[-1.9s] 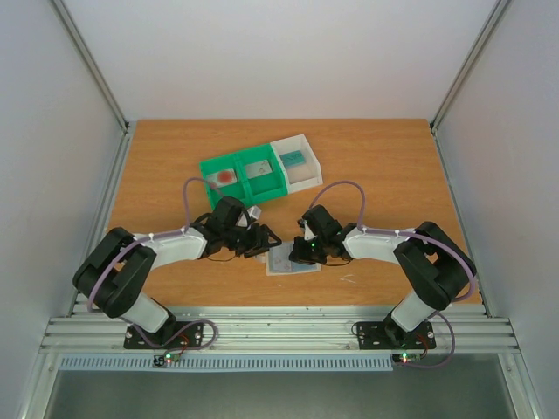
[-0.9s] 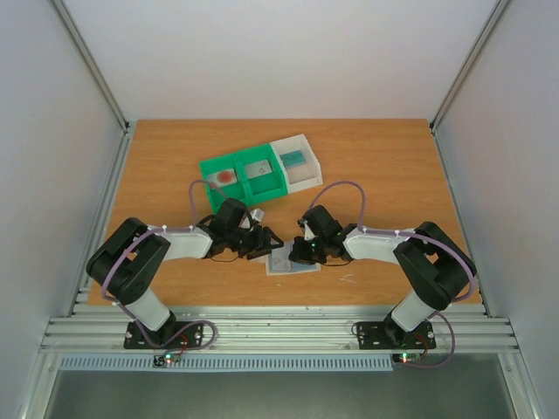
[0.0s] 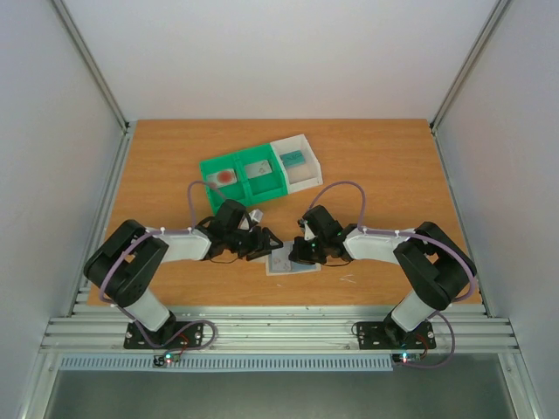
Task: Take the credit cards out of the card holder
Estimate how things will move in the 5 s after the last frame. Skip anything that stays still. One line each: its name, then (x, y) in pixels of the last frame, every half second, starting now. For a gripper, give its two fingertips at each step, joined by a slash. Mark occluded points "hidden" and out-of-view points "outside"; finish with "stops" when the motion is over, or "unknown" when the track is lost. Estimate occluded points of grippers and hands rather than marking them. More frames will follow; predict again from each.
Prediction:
open card holder: (293, 258) (293, 258) (293, 258) (293, 257) (294, 260) (292, 264) (284, 264) (277, 261) (280, 260) stops
robot's left gripper: (271, 251)/(282, 245) (270, 252)/(282, 246) (273, 251)/(278, 248) (275, 251)/(280, 248) (279, 249)/(279, 249) (276, 254)/(276, 254) (269, 254)/(269, 254) (267, 250)/(267, 249) (274, 249)/(280, 247) (287, 245)/(294, 242) (275, 242)/(285, 238)
robot's right gripper: (290, 258)/(291, 258) (291, 258)/(291, 258) (290, 258)/(291, 258) (289, 257)/(292, 258) (289, 256)/(293, 257) (303, 252)/(311, 253) (303, 259)/(309, 259) (295, 252)/(299, 253) (303, 251)/(309, 251) (309, 244)/(315, 244) (306, 245)/(313, 246)

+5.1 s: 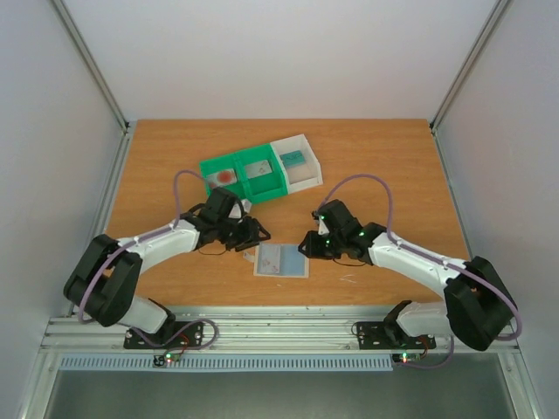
robot's left gripper: (260, 242)/(270, 237) (250, 253)/(260, 246) (249, 255)/(259, 248) (257, 248)/(267, 240) (263, 248)/(272, 240) (261, 250)/(270, 242) (261, 250)/(270, 243) (262, 254)/(272, 248) (267, 253)/(268, 252) (272, 253)/(275, 252) (278, 254)/(285, 251)
robot's right gripper: (300, 249)/(306, 249) (280, 252)/(285, 253) (280, 256)/(282, 256) (281, 256)/(281, 256) (281, 256)/(281, 256) (281, 255)/(281, 256) (281, 255)/(281, 255) (281, 256)/(281, 256) (279, 255)/(282, 255) (283, 250)/(289, 250) (301, 233)/(310, 234)

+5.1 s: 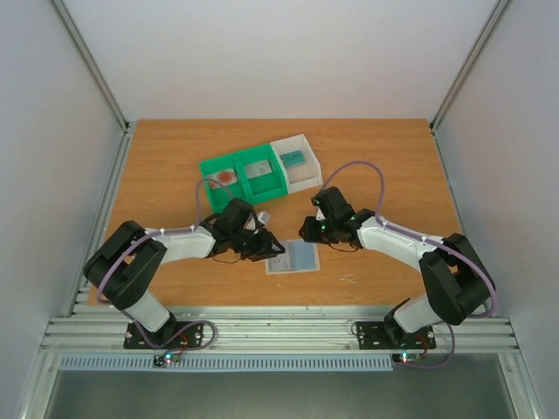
robot's left gripper: (277, 254)/(284, 251) (263, 249)/(271, 245) (263, 250)/(273, 245) (252, 252)/(262, 246) (253, 248)/(263, 242) (261, 242)/(270, 235) (266, 243)/(274, 235) (266, 246)/(274, 238) (267, 247)/(275, 240) (267, 253)/(277, 247) (268, 252)/(279, 246)
robot's right gripper: (300, 233)/(308, 234) (289, 253)/(293, 254) (290, 253)/(291, 253) (286, 251)/(289, 251) stops

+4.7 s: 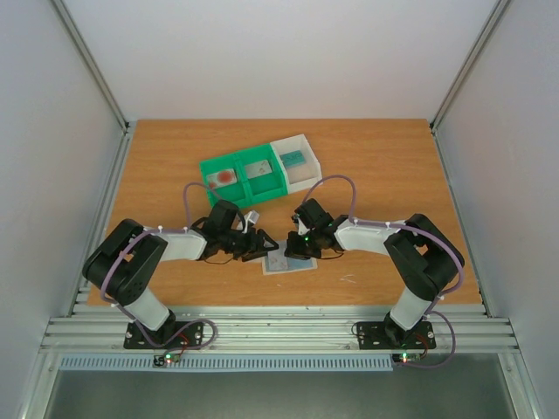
white card with red floral print: (278, 257) (278, 257) (278, 256) (280, 255) (281, 255) (285, 255) (289, 255) (293, 255) stops
robot's left gripper: (268, 253)/(278, 247) (269, 252)/(279, 245) (272, 251)/(282, 245) (273, 250)/(279, 247) (276, 248)/(281, 245) (277, 251)/(284, 247) (282, 247)/(289, 243) (298, 249)/(306, 245) (290, 251)/(299, 248) (280, 252)/(289, 247) (279, 254)/(288, 249)
robot's right gripper: (286, 255)/(287, 255) (286, 254)/(287, 255) (285, 254)/(287, 254) (284, 254)/(287, 254) (284, 254)/(288, 254) (289, 253)/(295, 254) (298, 249)/(305, 250) (316, 243)/(325, 244) (313, 247)/(321, 248) (306, 253)/(312, 254) (301, 254)/(307, 255)

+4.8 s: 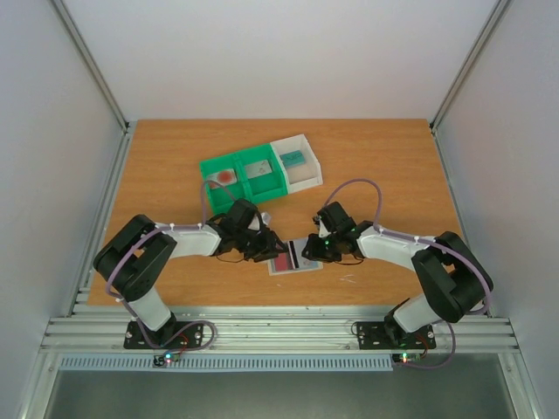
white card with red floral print: (297, 254) (296, 254) (296, 253) (294, 253) (289, 252) (278, 243) (271, 226) (272, 220) stops
robot's left gripper: (278, 254)/(287, 250) (283, 253)/(289, 250) (289, 248)/(289, 248) (287, 247)/(287, 247) (281, 247)/(281, 247) (270, 239)/(270, 239) (263, 222)/(263, 222) (261, 216)/(261, 216) (261, 215)/(261, 215) (263, 213)/(263, 213) (258, 215)/(258, 215)
robot's right gripper: (303, 254)/(309, 255) (300, 254)/(306, 255) (300, 254)/(305, 255) (304, 256)/(311, 257) (304, 244)/(311, 244) (299, 240)/(307, 238) (281, 247)/(288, 236) (275, 253)/(280, 237) (273, 248)/(279, 230) (278, 243)/(286, 227) (278, 241)/(286, 225)

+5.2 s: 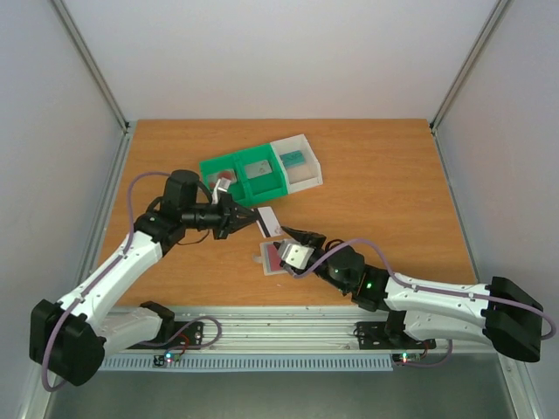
white card with red floral print: (268, 222) (266, 229) (264, 225) (268, 212) (267, 212) (269, 213) (268, 212) (266, 212) (263, 204) (260, 191) (249, 175)
robot's left gripper: (257, 216)/(257, 216) (257, 224)/(257, 223) (244, 214)/(257, 197) (233, 209)/(245, 206) (239, 211)/(245, 209) (244, 208)/(245, 207) (246, 205)/(246, 205) (247, 208)/(247, 208) (247, 209)/(247, 209) (246, 197)/(246, 197) (239, 170)/(239, 170)
robot's right gripper: (275, 242)/(283, 227) (272, 235)/(273, 235) (273, 222)/(273, 221) (280, 215)/(280, 214) (281, 215)/(281, 215) (278, 217)/(278, 217) (278, 215)/(279, 215) (275, 215)/(275, 215) (277, 222)/(288, 222) (294, 228)/(322, 225) (295, 222)/(328, 219)

